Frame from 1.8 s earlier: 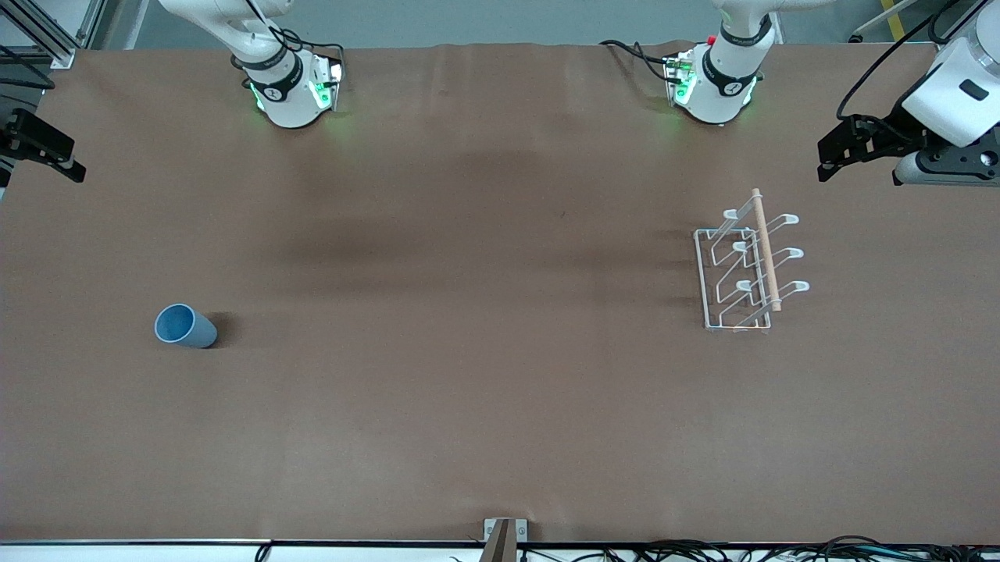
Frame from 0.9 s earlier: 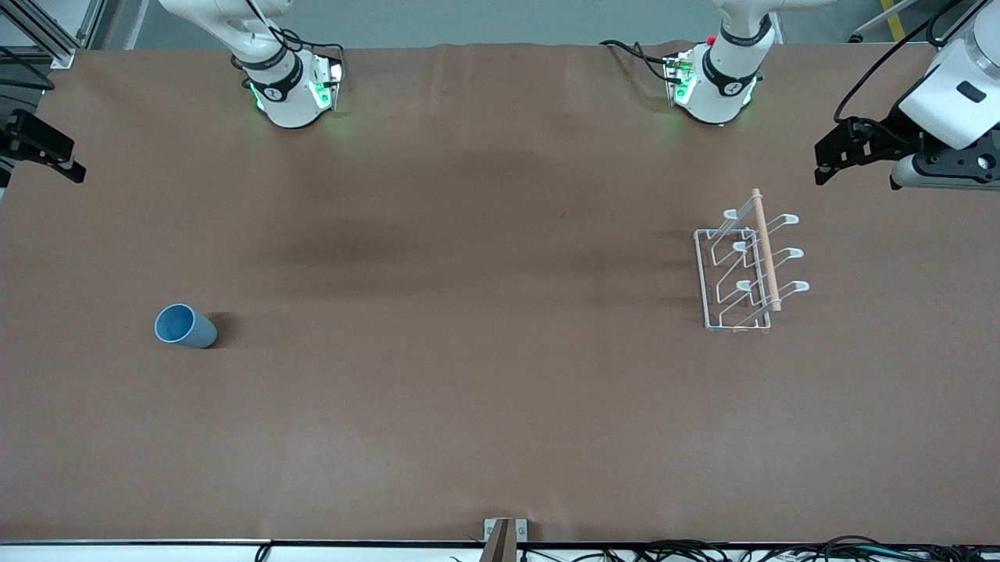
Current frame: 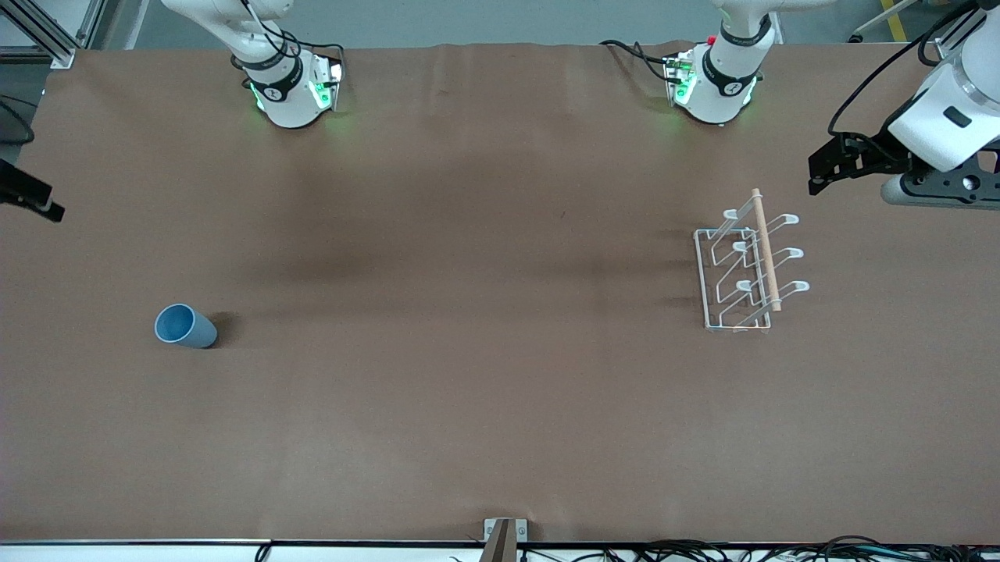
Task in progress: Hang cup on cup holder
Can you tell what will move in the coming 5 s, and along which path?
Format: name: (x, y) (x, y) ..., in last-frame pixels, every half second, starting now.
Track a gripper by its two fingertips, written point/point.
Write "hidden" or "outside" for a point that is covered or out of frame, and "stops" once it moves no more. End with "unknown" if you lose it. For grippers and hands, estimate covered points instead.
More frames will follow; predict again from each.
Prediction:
blue plastic cup: (186, 326) (186, 326) (186, 326) (188, 326) (193, 326) (226, 316) (293, 286) (359, 256) (419, 222) (440, 209) (459, 198)
robot's left gripper: (813, 190)/(880, 194) (809, 195)/(876, 200) (810, 196)/(877, 200) (810, 196)/(877, 200) (811, 196)/(878, 201) (812, 197)/(879, 201) (810, 198)/(876, 202) (765, 203)/(828, 214) (639, 154)/(700, 184) (527, 108)/(577, 154) (506, 131)/(541, 182)
robot's right gripper: outside/(58, 215) (47, 277)/(99, 281) (102, 321)/(146, 323) (133, 328)/(170, 330) (160, 327)/(172, 328) (182, 320)/(184, 320) (257, 290)/(259, 290) (339, 261)/(340, 261) (403, 228)/(403, 227) (440, 206)/(440, 205) (443, 206)/(444, 205)

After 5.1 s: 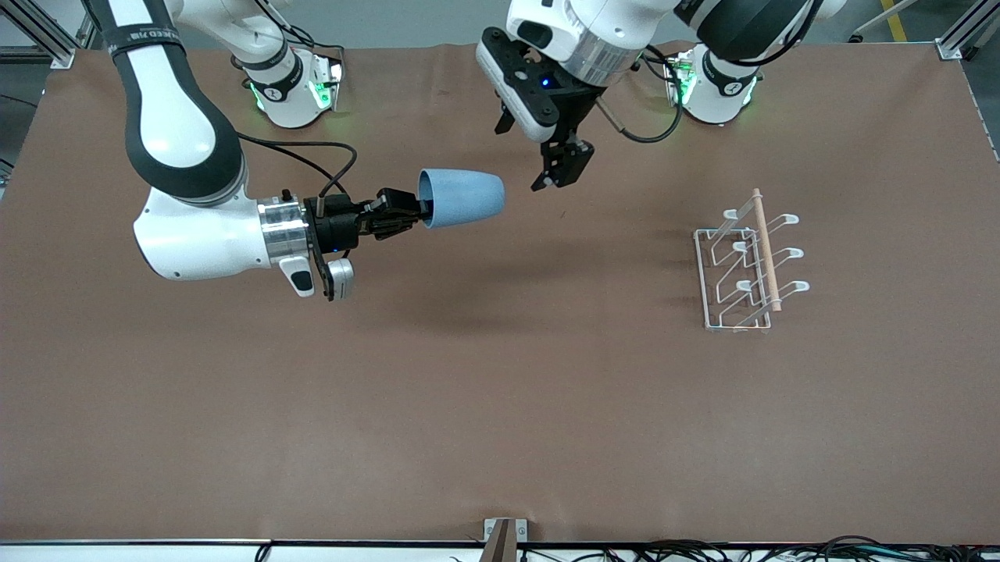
blue plastic cup: (461, 197) (461, 198) (461, 200) (458, 203) (460, 208) (511, 221) (577, 236) (641, 240) (705, 236) (768, 232) (778, 240)
robot's left gripper: (502, 134)/(536, 186) (479, 159)/(509, 211) (465, 175)/(491, 227) (454, 187)/(478, 237) (452, 196)/(469, 235) (486, 211)/(504, 249) (574, 221)/(596, 257) (672, 223)/(693, 260) (760, 198)/(782, 238) (785, 208)/(801, 249) (796, 223)/(807, 264)
robot's right gripper: (443, 206)/(444, 205) (443, 207)/(444, 205) (443, 209)/(444, 208) (442, 211)/(443, 209) (441, 214)/(442, 213) (412, 236)/(423, 221) (256, 294)/(294, 278) (118, 299)/(170, 290) outside/(58, 267) outside/(9, 217) outside/(9, 209)

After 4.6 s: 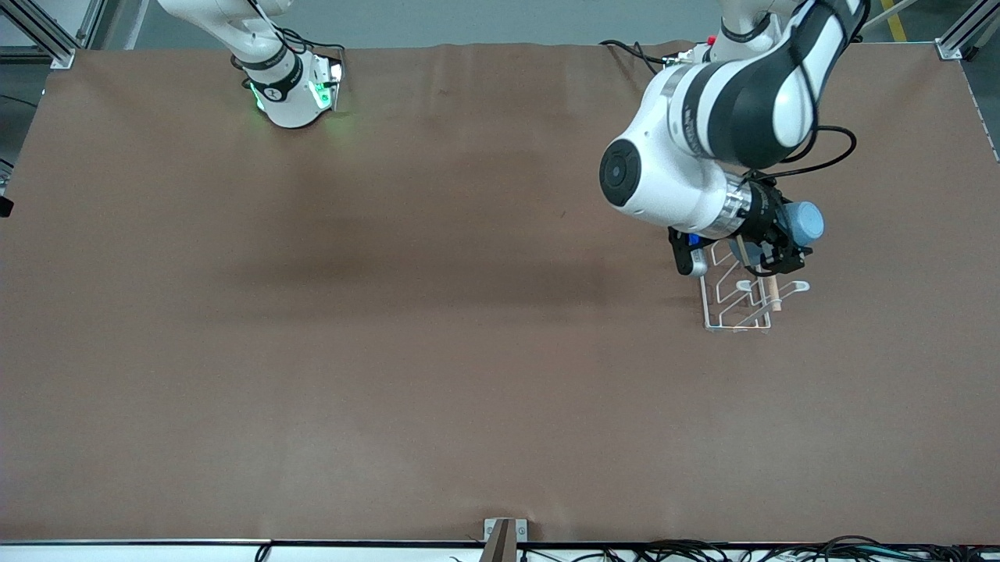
blue plastic cup: (786, 231) (775, 243) (764, 255) (756, 264) (750, 269) (740, 283) (731, 296) stops
robot's left gripper: (793, 211)/(807, 252) (798, 230)/(807, 270) (786, 242)/(795, 279) (774, 244)/(786, 278) (768, 253)/(778, 285) (764, 264)/(773, 296) (772, 262)/(789, 302) (796, 242)/(849, 272) (744, 238)/(815, 245) (758, 208)/(833, 207) (810, 184)/(886, 179)
robot's right gripper: outside/(6, 208) outside/(9, 209) outside/(18, 208) outside/(31, 196) outside/(33, 194) outside/(46, 179) outside/(43, 183) stops

